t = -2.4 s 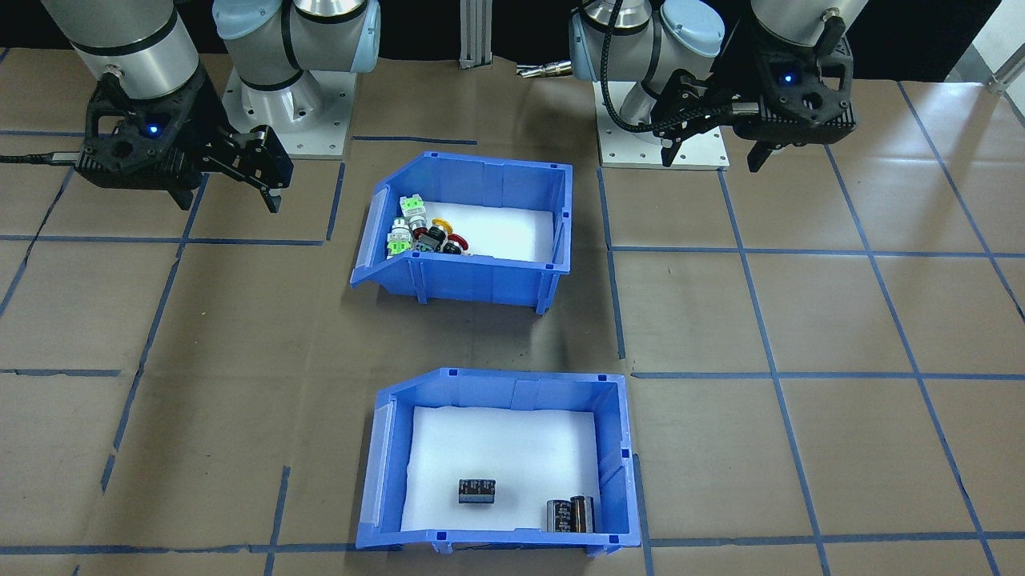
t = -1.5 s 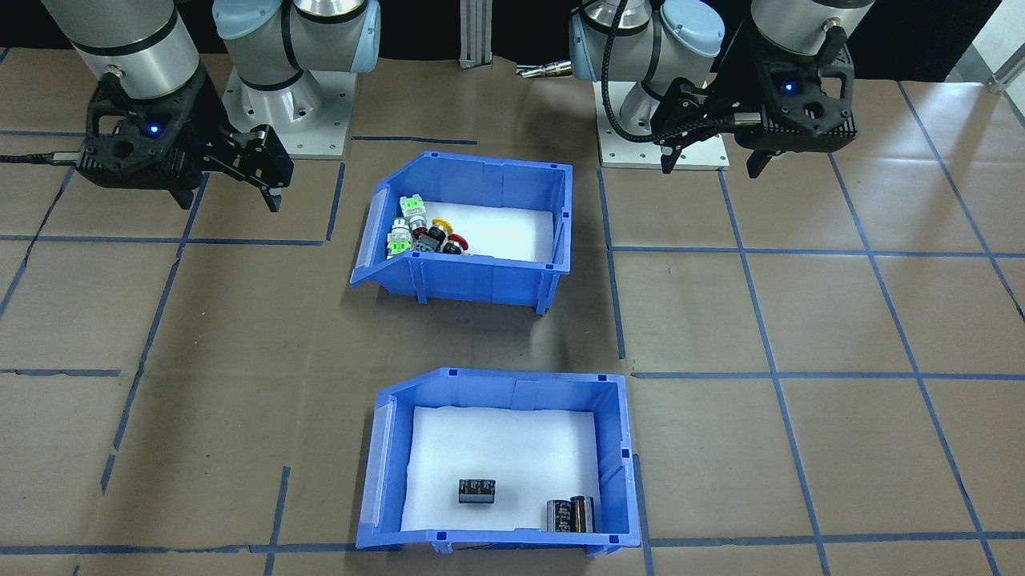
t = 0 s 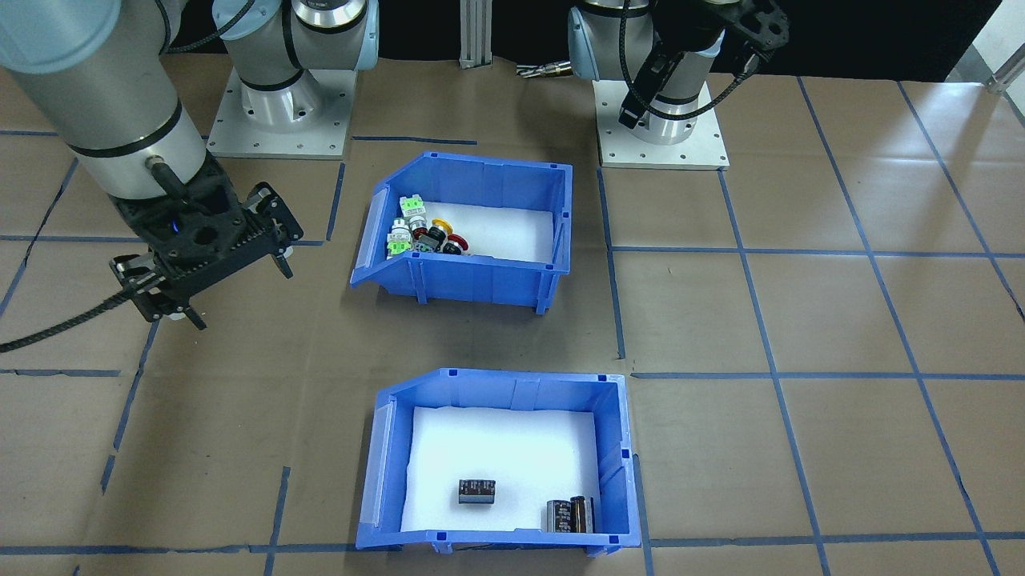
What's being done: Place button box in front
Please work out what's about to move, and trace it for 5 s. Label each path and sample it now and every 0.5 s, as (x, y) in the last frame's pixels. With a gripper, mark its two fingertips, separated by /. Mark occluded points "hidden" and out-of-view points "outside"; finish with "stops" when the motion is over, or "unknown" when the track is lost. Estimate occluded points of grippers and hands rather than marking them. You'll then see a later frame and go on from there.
blue bin with push buttons: (468, 232) (468, 232) (468, 232) (468, 232) (468, 232) (468, 232) (468, 232) (469, 236) (482, 254) (533, 315) (584, 377)
blue bin with black capacitors: (500, 461) (500, 461) (500, 461) (500, 461) (500, 461) (498, 461) (494, 463) (418, 469) (304, 466) (210, 425) (115, 384)
left gripper: (200, 326)/(288, 275) (325, 352)/(386, 299) (450, 378)/(484, 323) (497, 395)/(518, 338) (523, 409)/(533, 352) (539, 417)/(542, 367) (530, 407)/(532, 385) (454, 407)/(457, 396) (334, 402)/(339, 391) (216, 359)/(222, 349) (98, 316)/(105, 307)
right gripper: (626, 125)/(702, 104) (591, 135)/(645, 107) (556, 145)/(589, 110) (537, 157)/(558, 120) (523, 170)/(534, 133) (512, 179)/(516, 147) (509, 180)/(511, 163) (501, 185)/(502, 175) (503, 202)/(505, 193) (554, 255)/(557, 246) (604, 308)/(609, 299)

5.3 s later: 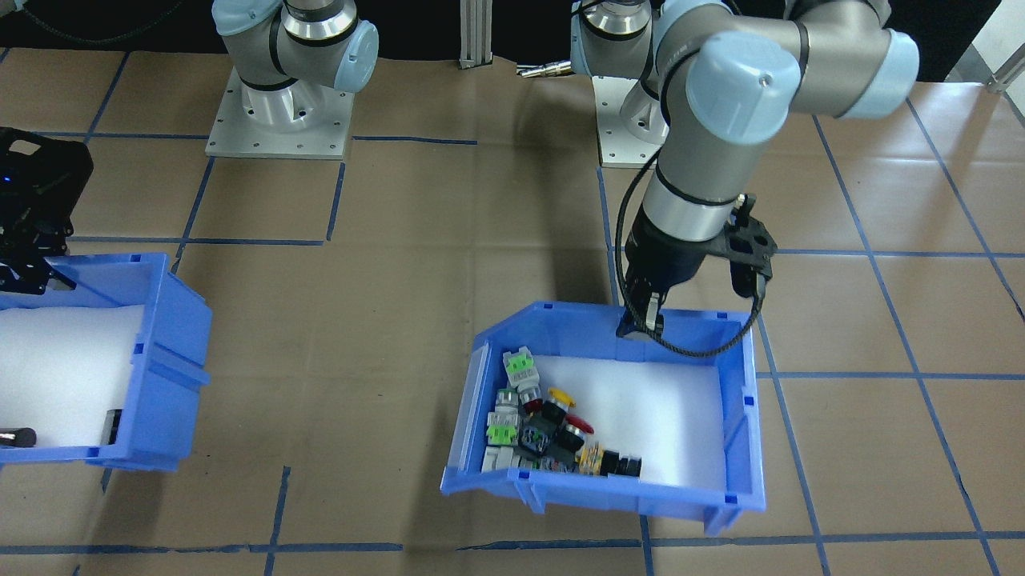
blue bin with push buttons: (612, 411) (560, 453) (508, 494) (456, 535) (458, 522) (461, 507) (461, 498) stops
blue bin with black capacitors: (62, 362) (95, 323) (128, 284) (162, 245) (220, 230) (273, 221) (311, 223) (351, 235) (392, 247) (418, 255) (420, 256)
left gripper: (32, 293)/(40, 283) (78, 255)/(85, 246) (124, 217)/(130, 209) (170, 180)/(175, 172) (232, 169)/(236, 161) (287, 162)/(291, 154) (325, 167)/(329, 159) (369, 180)/(372, 172) (413, 194)/(416, 186) (443, 203)/(444, 195) (447, 209)/(449, 192)
right gripper: (633, 338)/(637, 328) (584, 386)/(589, 376) (536, 435)/(540, 424) (488, 484)/(491, 473) (491, 473)/(494, 461) (509, 450)/(524, 426) (556, 402)/(609, 344) (585, 324)/(649, 289) (613, 247)/(690, 234) (630, 197)/(713, 197) (629, 191)/(711, 192)

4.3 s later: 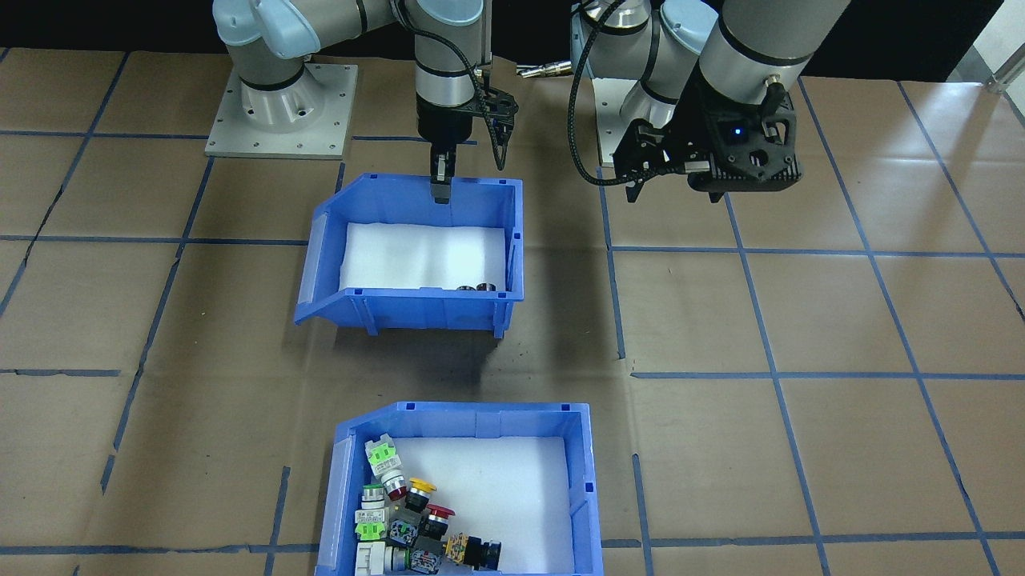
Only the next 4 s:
left gripper: (440, 202)/(442, 194) (446, 206)/(448, 196) (447, 214)/(450, 181) (403, 220)/(421, 180) (346, 226)/(384, 184) (290, 232)/(348, 187) (208, 260)/(292, 236) (174, 269)/(268, 259) (171, 266)/(264, 268)
right gripper: (631, 200)/(714, 200) (630, 191)/(711, 193) (629, 192)/(711, 193) (632, 185)/(714, 187) (636, 176)/(718, 178) (639, 166)/(722, 170) stops

